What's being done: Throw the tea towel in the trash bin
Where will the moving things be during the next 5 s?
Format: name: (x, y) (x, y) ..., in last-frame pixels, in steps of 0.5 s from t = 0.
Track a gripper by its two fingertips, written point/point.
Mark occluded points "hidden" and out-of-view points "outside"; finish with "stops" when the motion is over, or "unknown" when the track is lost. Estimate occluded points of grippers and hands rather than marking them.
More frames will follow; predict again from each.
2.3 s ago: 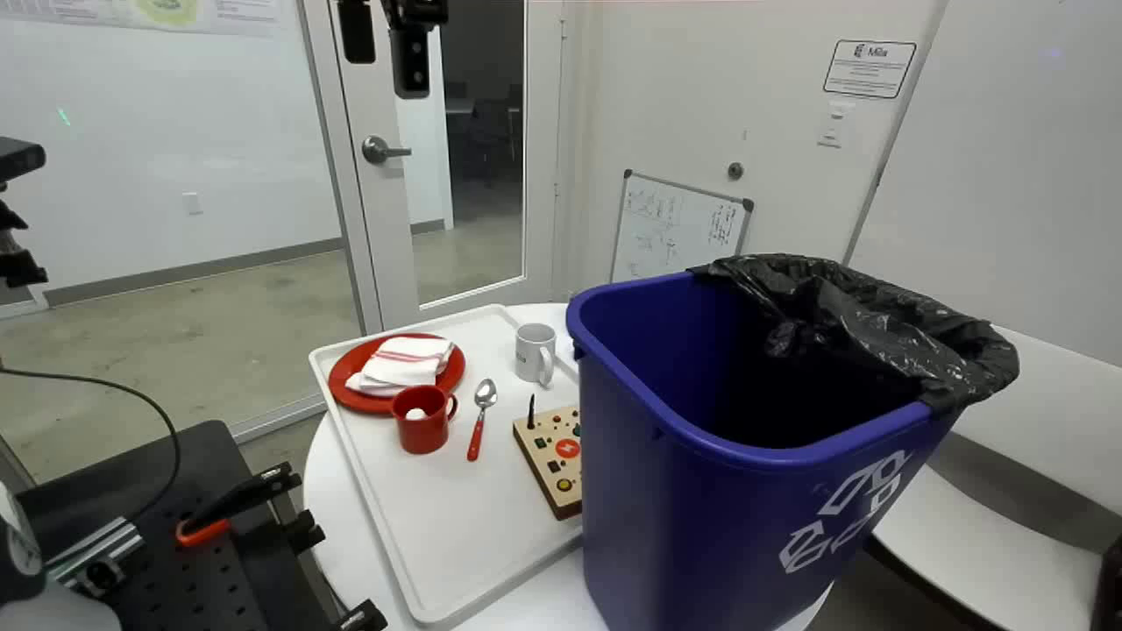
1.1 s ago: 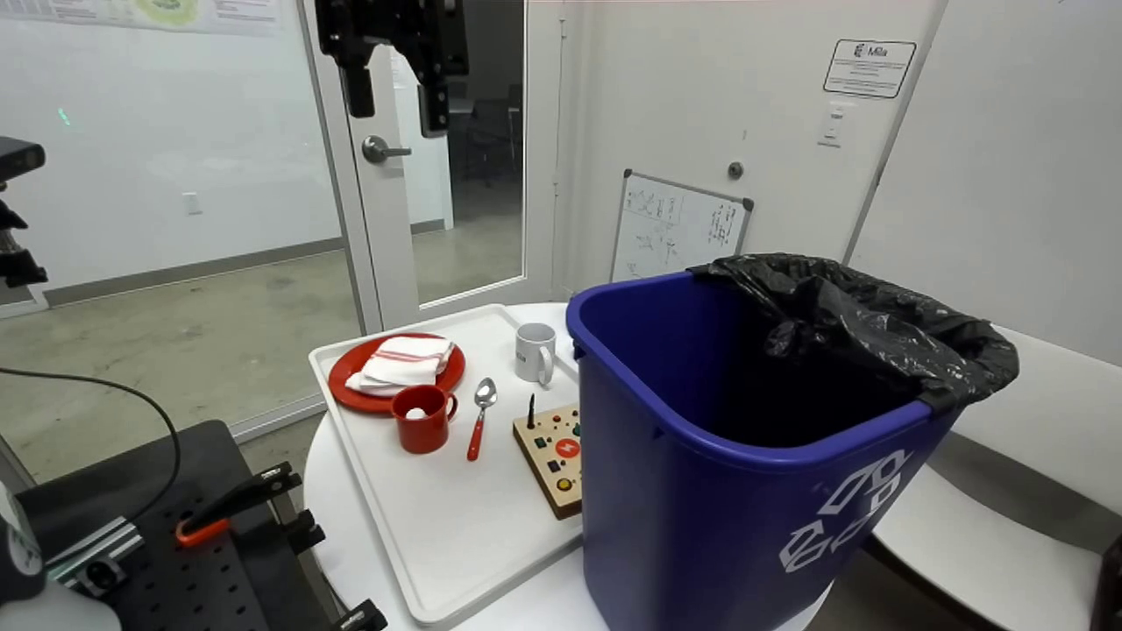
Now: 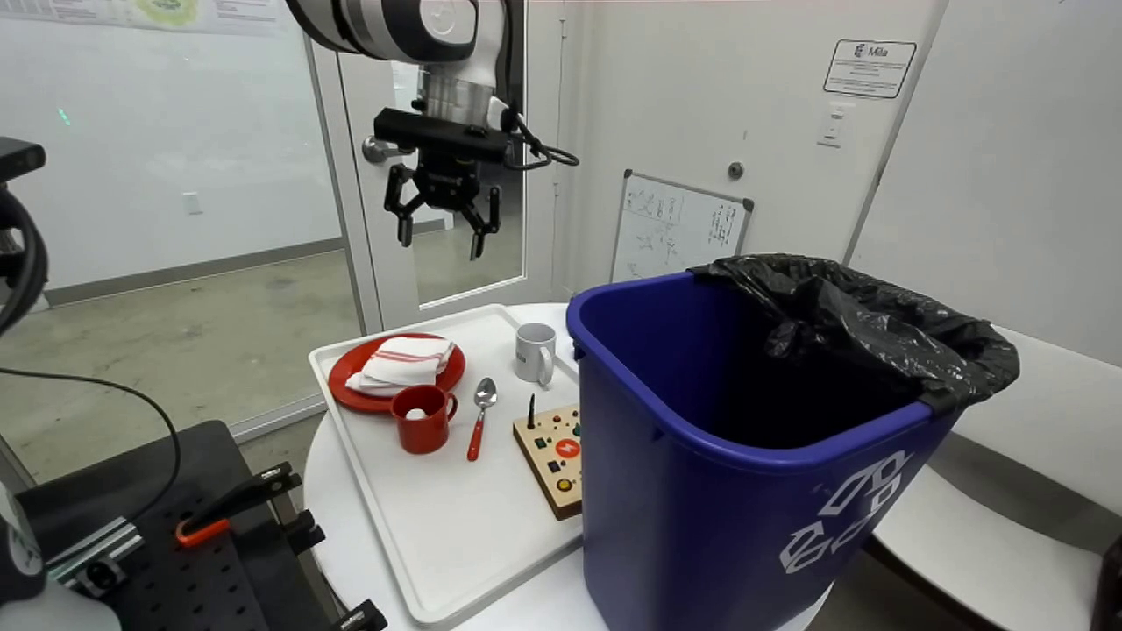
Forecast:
gripper: (471, 260)/(409, 248) (480, 262)/(425, 252) (445, 302)/(398, 288) (443, 313)/(398, 297) (436, 328)/(393, 309) (430, 348)/(388, 328) (436, 344)/(393, 325) (439, 363)/(398, 343) (436, 376)/(400, 358) (424, 373)/(411, 367) (422, 367)/(416, 364)

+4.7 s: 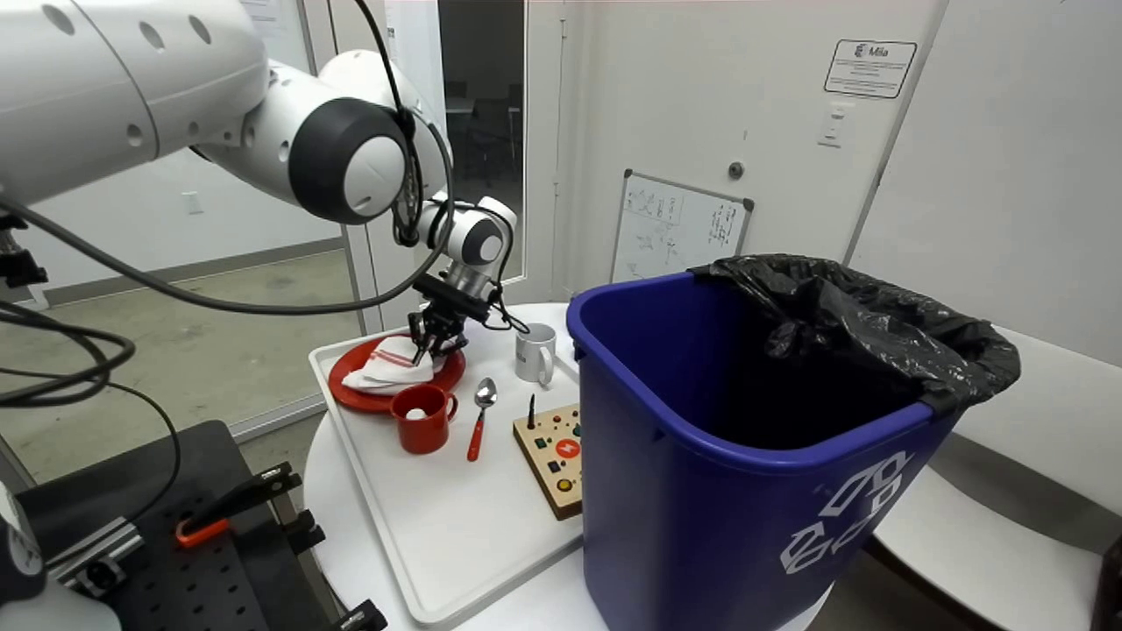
white tea towel with red stripes: (394, 366) (401, 356) (417, 330) (425, 313) (444, 299) (463, 285) (482, 272) (519, 205) (561, 171) (605, 154) (663, 178)
gripper: (420, 371)/(416, 369) (422, 349)/(417, 347) (415, 306)/(409, 305) (418, 286)/(412, 284) (424, 262)/(417, 260) (419, 260)/(411, 258) (476, 244)/(469, 242) (514, 178)/(508, 177) (536, 123)/(530, 122) (586, 108)/(582, 107) (651, 100)/(650, 100)

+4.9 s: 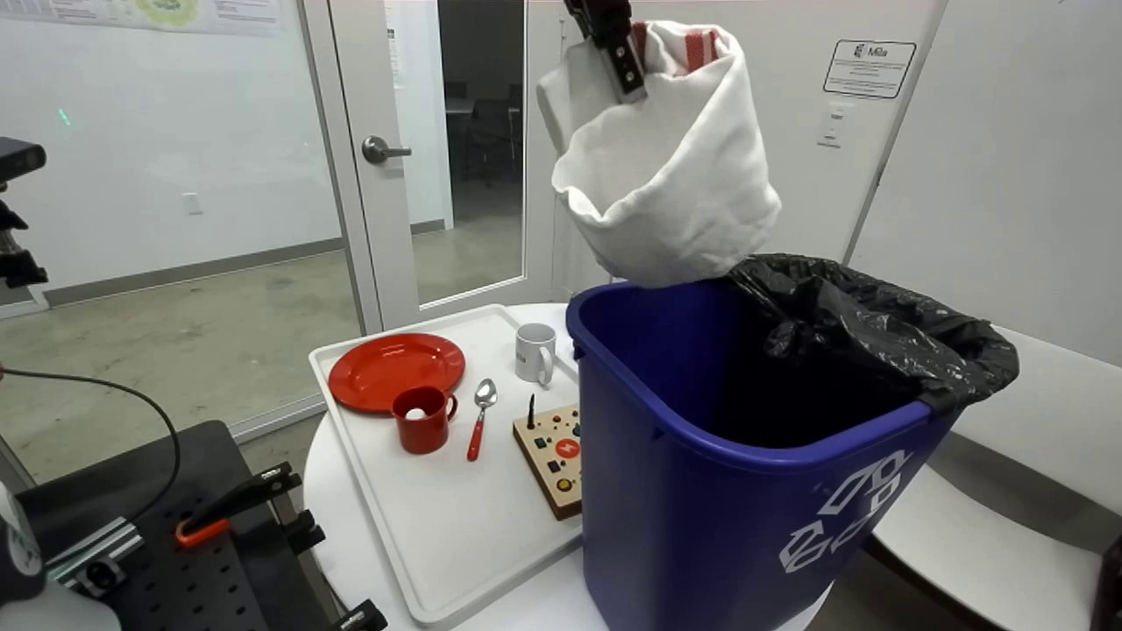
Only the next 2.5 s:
white tea towel with red stripes: (661, 158) (667, 234) (659, 316) (657, 348) hidden hidden
gripper: (637, 100)/(634, 100) (651, 159)/(652, 158) (629, 273)/(631, 270) (635, 304)/(636, 300) (636, 334)/(642, 325) (628, 337)/(654, 303)

